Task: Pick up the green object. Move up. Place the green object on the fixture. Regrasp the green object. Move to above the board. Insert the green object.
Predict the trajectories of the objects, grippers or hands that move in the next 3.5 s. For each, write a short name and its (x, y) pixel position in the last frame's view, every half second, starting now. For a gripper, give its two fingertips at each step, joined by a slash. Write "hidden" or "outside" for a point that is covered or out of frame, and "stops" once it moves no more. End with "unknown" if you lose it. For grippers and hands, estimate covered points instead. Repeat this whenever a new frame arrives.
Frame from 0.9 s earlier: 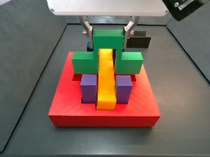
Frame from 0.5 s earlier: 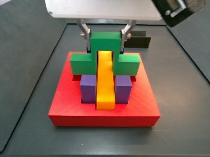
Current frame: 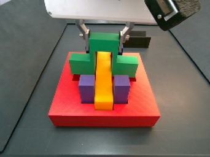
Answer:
green bridge-shaped block: (104, 56) (104, 56) (104, 56) (104, 58) (105, 57) (104, 61) (105, 63) (106, 67)
gripper: (112, 49)/(95, 48) (112, 49)/(95, 48) (112, 49)/(96, 48) (113, 50)/(96, 50) (113, 50)/(97, 49) (112, 53)/(96, 53) (113, 55)/(97, 55) (114, 62)/(99, 61)

